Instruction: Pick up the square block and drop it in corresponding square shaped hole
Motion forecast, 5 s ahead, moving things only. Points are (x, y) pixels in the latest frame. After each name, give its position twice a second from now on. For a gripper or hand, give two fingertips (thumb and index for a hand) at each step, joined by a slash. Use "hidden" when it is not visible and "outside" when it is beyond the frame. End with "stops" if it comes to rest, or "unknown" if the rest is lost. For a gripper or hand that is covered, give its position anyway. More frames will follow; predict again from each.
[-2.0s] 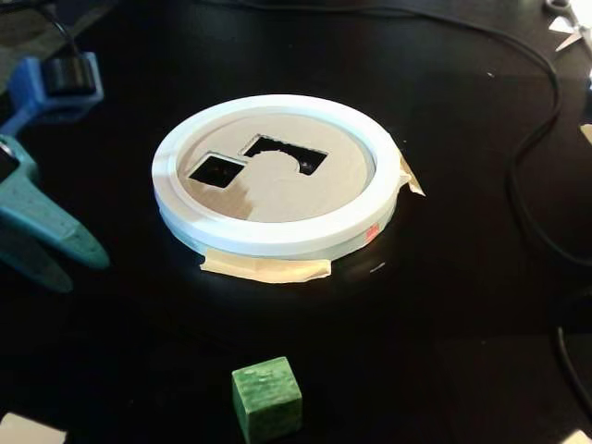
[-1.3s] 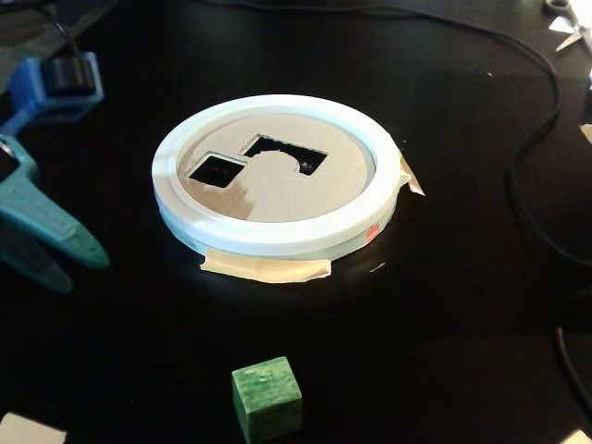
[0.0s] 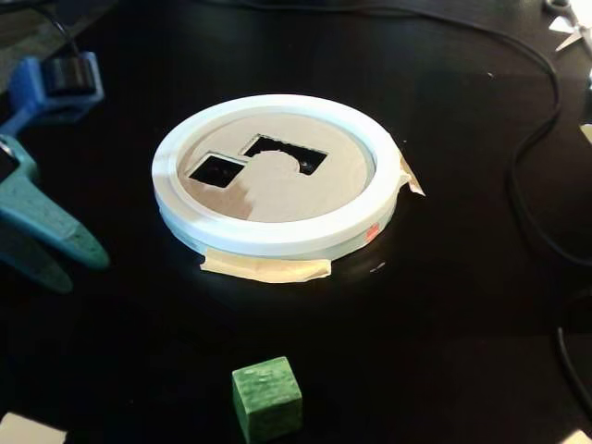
green cube block: (266, 400) (266, 400) (266, 400) (266, 400) (266, 400) (266, 400) (266, 400) (259, 391) (254, 383) (251, 368) (246, 285)
human hand: outside outside outside (7, 39)/(11, 23) outside outside outside outside outside outside (20, 74)/(24, 61)
gripper: (89, 300)/(122, 283) (95, 230)/(115, 189) (140, 180)/(189, 149) (276, 265)/(328, 294) (259, 352)/(304, 405) (248, 371)/(291, 430) (257, 353)/(300, 410) (259, 353)/(290, 393) (248, 368)/(276, 408) (248, 367)/(265, 391) (247, 317)/(264, 337)

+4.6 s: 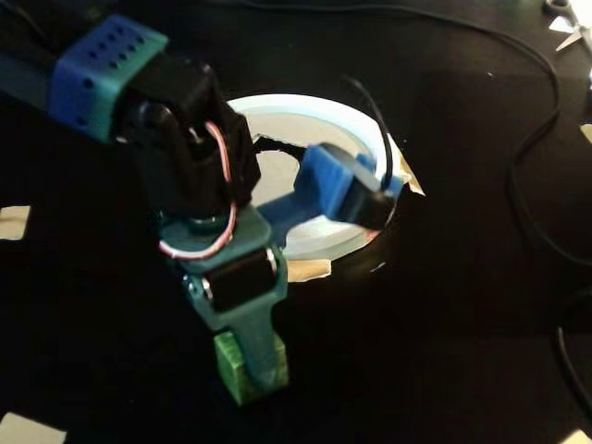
green cube block: (251, 364) (245, 265) (204, 56) (206, 89) (215, 138) (214, 158) (215, 161) stops
gripper: (252, 363)/(269, 386) (247, 262)/(265, 277) (198, 64)/(221, 67) (206, 104)/(228, 106) (208, 152)/(231, 156) (204, 167)/(249, 177) (196, 149)/(256, 157) (199, 101)/(259, 101) (220, 126)/(281, 127) (208, 160)/(270, 167) (208, 163)/(269, 171)

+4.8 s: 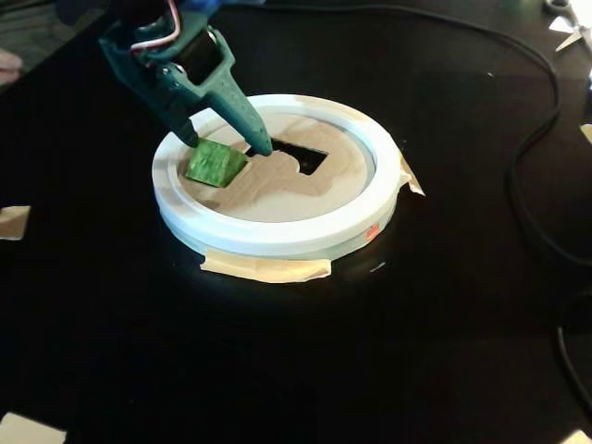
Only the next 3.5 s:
human hand: (17, 75)/(20, 63) (20, 75)/(24, 63) (21, 74)/(26, 61) outside outside outside (21, 75)/(40, 60) (26, 70)/(47, 55)
gripper: (203, 149)/(265, 157) (208, 180)/(268, 191) (198, 166)/(262, 173) (136, 178)/(201, 181) (57, 274)/(90, 252) (54, 331)/(87, 314) (57, 329)/(91, 312) unknown

